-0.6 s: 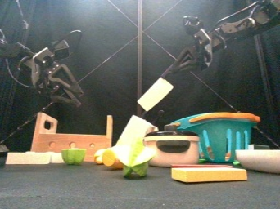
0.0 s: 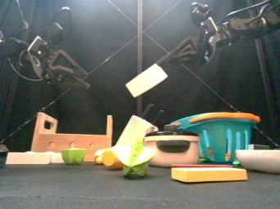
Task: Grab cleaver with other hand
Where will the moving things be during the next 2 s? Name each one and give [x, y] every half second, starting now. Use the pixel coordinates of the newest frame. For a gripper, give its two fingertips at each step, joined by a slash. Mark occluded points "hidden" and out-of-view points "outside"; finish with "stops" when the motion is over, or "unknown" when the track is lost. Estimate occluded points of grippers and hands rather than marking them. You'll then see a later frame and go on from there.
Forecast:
white cleaver with black handle: [150, 78] [138, 58] [133, 56] [127, 54] [125, 58]
robot's left gripper: [87, 84]/[85, 74] [91, 59]/[88, 46] [99, 61]/[94, 48] [102, 62]/[98, 51] [101, 60]/[99, 55]
robot's right gripper: [170, 54]/[170, 57] [165, 36]/[164, 40] [155, 31]/[154, 35] [153, 32]/[152, 36] [151, 36]/[151, 40]

